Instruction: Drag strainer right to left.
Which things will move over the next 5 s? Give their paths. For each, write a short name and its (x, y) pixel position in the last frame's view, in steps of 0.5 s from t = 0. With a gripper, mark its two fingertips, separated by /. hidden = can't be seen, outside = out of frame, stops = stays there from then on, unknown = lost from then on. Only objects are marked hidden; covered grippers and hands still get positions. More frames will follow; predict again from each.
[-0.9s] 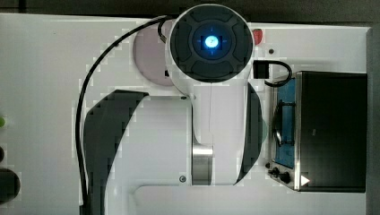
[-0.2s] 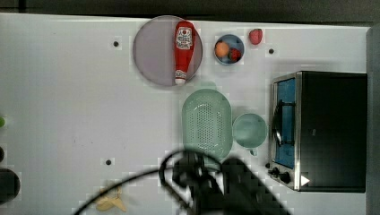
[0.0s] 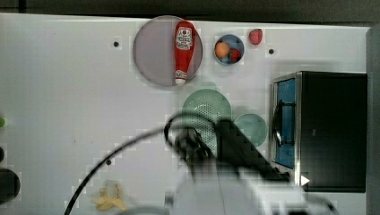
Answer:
green oval strainer: (207, 125) (207, 125) (207, 125) (205, 128) (202, 131) (178, 136) (148, 136) (129, 135) (116, 135) (102, 136) (86, 134)
gripper: (226, 178)/(194, 140) (207, 152)/(194, 126) (199, 140)/(194, 114) (189, 141)/(186, 117) (186, 147)/(184, 123) (165, 147)/(165, 123) (130, 147)/(128, 124) (112, 145)/(112, 121) (101, 146)/(101, 122) (90, 146)/(92, 122) (68, 144)/(70, 119)

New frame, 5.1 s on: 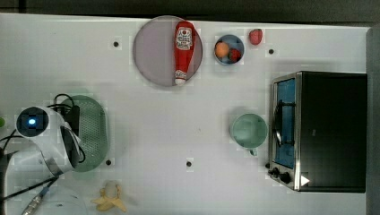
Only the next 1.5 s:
gripper: (63, 143)/(65, 119) (67, 149)/(66, 125) (85, 128)/(72, 102) (211, 96)/(184, 60)

